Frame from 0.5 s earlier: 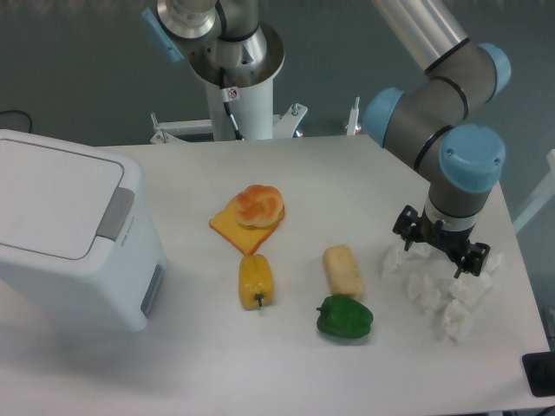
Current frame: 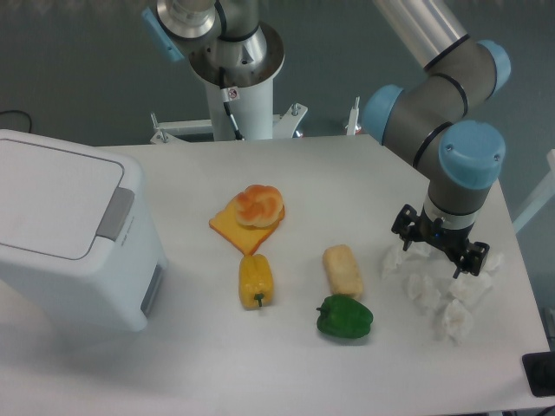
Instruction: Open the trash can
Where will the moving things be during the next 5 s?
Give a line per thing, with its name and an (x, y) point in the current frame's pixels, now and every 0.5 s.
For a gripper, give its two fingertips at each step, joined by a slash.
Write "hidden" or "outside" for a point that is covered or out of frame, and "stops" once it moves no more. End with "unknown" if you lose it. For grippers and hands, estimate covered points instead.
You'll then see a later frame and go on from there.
gripper: (459, 270)/(413, 245) (450, 271)/(403, 247) (426, 276)/(374, 260) (380, 281)/(325, 274) (334, 275)/(276, 274) (309, 266)/(247, 265) (270, 254)/(205, 255) (215, 231)/(149, 228) (205, 213)/(140, 209) (198, 218)/(133, 214) (194, 223)/(129, 219)

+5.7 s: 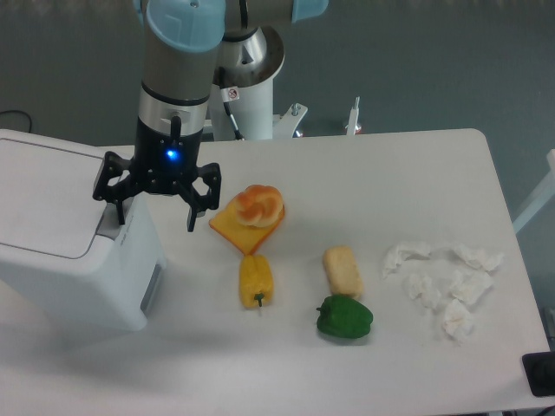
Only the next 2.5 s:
gripper: (189, 226)/(125, 221) (191, 231)/(128, 227) (192, 228)/(127, 223) (257, 242)/(193, 238) (345, 265)/(287, 257) (406, 270)/(356, 253)

